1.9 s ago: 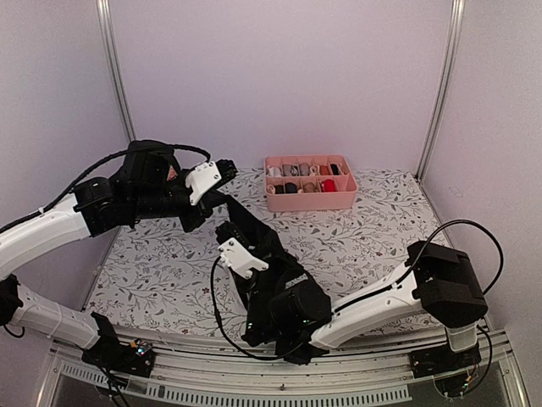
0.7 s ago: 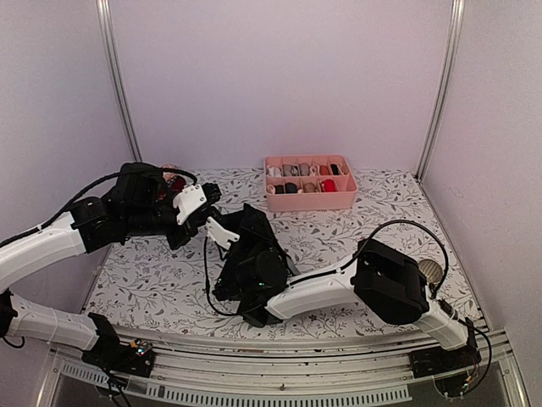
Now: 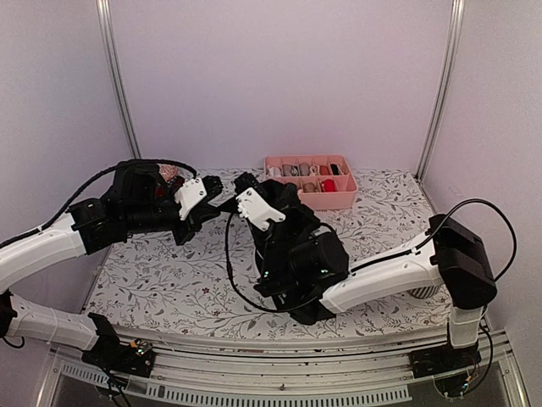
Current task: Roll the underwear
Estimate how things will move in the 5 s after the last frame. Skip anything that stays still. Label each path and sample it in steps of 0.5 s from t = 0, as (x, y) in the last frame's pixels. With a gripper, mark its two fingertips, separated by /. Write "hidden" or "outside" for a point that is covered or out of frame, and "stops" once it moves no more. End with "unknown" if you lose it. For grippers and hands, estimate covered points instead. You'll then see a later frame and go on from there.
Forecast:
black underwear with white trim: (275, 236) (271, 229) (247, 255) (246, 262) (233, 268) (235, 280) (236, 278) (237, 277) (236, 277) (237, 276) (243, 265)
robot's left gripper: (218, 212)/(218, 213) (220, 212)/(220, 212) (211, 213)/(211, 213) (195, 217)/(195, 217) (198, 215)/(198, 215) (224, 232)/(224, 232) (229, 225)/(229, 226) (230, 227)/(230, 227) (230, 229)/(230, 229) (229, 228)/(230, 228) (218, 215)/(218, 215)
robot's right gripper: (289, 187)/(289, 187) (273, 171)/(274, 170) (253, 228)/(253, 228) (254, 245)/(255, 245) (255, 248)/(258, 245) (273, 252)/(275, 251) (261, 257)/(272, 242) (257, 257)/(263, 239) (256, 256)/(260, 242) (262, 250)/(262, 250) (268, 232)/(268, 232)

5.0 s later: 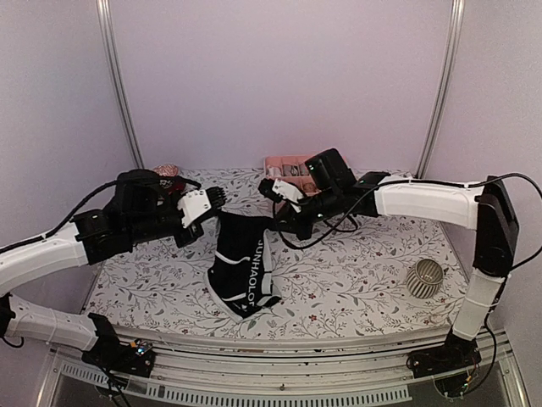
black underwear with white trim: (243, 265) (228, 262) (239, 285) (268, 259) (269, 259) (273, 267) (279, 278) (281, 280) (282, 284) (282, 288) (281, 288)
robot's left gripper: (216, 212)/(216, 212) (186, 207)/(186, 207) (208, 205)/(209, 206) (229, 208)/(229, 208) (233, 203)/(233, 203) (241, 234)/(241, 235) (246, 262)/(246, 262) (252, 288)/(252, 288) (254, 300)/(254, 300) (257, 305)/(257, 305) (257, 304)/(257, 304)
robot's right gripper: (269, 229)/(269, 229) (253, 256)/(253, 255) (272, 212)/(272, 211) (287, 207)/(287, 207) (298, 213)/(298, 212) (304, 217)/(304, 215) (311, 247)/(311, 246) (318, 267)/(319, 264) (325, 269)/(326, 266) (320, 276)/(323, 266) (310, 300)/(313, 287)

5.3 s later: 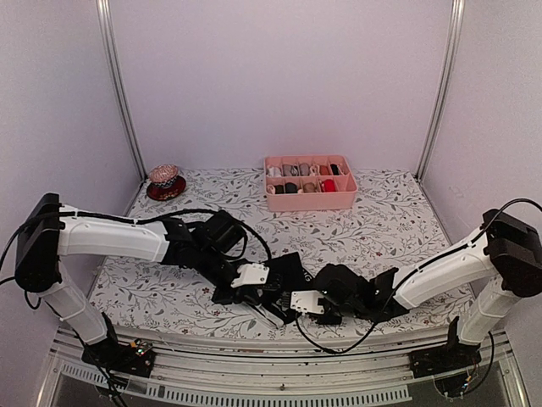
robot's left gripper: (258, 303)/(258, 303) (259, 303)/(259, 303) (259, 302)/(259, 302) (259, 302)/(259, 302) (263, 298)/(263, 298) (273, 308)/(272, 309) (276, 315)/(272, 322) (263, 291)/(256, 310) (238, 271)/(239, 293) (238, 265)/(241, 291) (239, 270)/(241, 296)
robot's right gripper: (307, 305)/(308, 293) (300, 302)/(301, 292) (296, 299)/(297, 288) (302, 289)/(302, 288) (305, 275)/(305, 275) (319, 277)/(319, 276) (324, 274)/(324, 274) (327, 285)/(327, 279) (307, 295)/(308, 287) (301, 317)/(302, 307) (300, 318)/(300, 306)

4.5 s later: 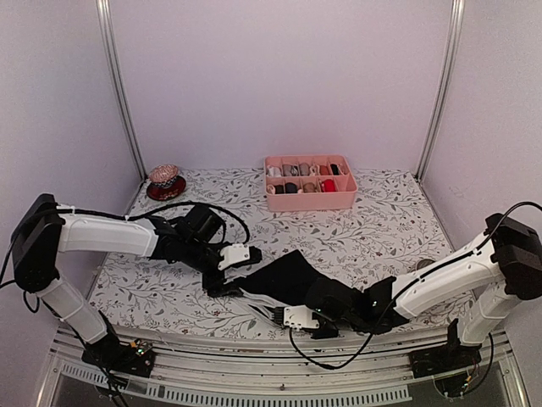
robot's left gripper: (239, 267)/(241, 294) (239, 269)/(241, 295) (238, 275)/(239, 287) (236, 269)/(238, 281) (236, 270)/(237, 279) (236, 269)/(237, 283) (233, 268)/(235, 290) (230, 279)/(230, 282) (224, 268)/(225, 271) (223, 269)/(224, 275) (224, 273)/(225, 276)
robot's right gripper: (301, 320)/(301, 307) (300, 316)/(300, 308) (300, 312)/(300, 311) (297, 311)/(297, 309) (296, 312)/(296, 311) (285, 307)/(285, 306) (287, 306)/(287, 305) (287, 308)/(287, 307) (278, 306)/(278, 305) (273, 321)/(273, 320) (278, 315)/(278, 314)

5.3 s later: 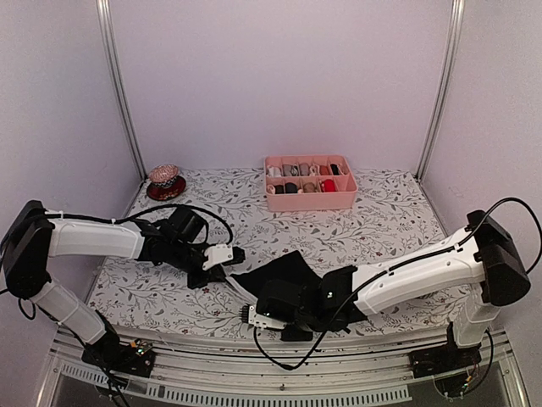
black underwear with white trim: (276, 287) (277, 289) (278, 290) (279, 292) (279, 292) (279, 291) (277, 286) (273, 273) stops
robot's left gripper: (224, 277)/(224, 280) (222, 271)/(222, 295) (233, 252)/(232, 281) (248, 289)/(247, 303) (247, 286)/(244, 307) (241, 278)/(239, 302) (232, 257)/(233, 283) (221, 216)/(228, 247) (230, 276)/(224, 311) (233, 280)/(229, 308) (238, 282)/(235, 304)
robot's right gripper: (282, 317)/(282, 316) (281, 334)/(281, 321) (301, 273)/(305, 265) (322, 277)/(322, 277) (323, 281)/(323, 281) (330, 276)/(334, 273) (339, 227)/(354, 219) (333, 241)/(365, 222) (330, 244)/(361, 221) (328, 250)/(358, 226) (327, 250)/(357, 225)

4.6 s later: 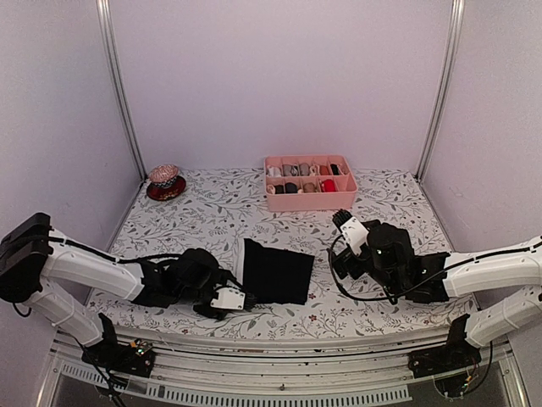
robot's left gripper: (234, 280)/(230, 307) (239, 284)/(236, 303) (238, 289)/(237, 293) (236, 286)/(236, 290) (237, 279)/(237, 283) (240, 257)/(240, 261) (242, 253)/(241, 257) (243, 253)/(242, 257) (249, 242)/(249, 247) (252, 235)/(252, 239) (251, 243)/(251, 249)
robot's right gripper: (328, 250)/(358, 226) (327, 250)/(357, 225) (312, 267)/(333, 240) (297, 251)/(303, 244) (295, 277)/(296, 277) (292, 280)/(292, 279) (293, 281)/(294, 279) (299, 268)/(300, 266) (304, 272)/(304, 271) (303, 271)/(303, 271) (307, 269)/(308, 268)

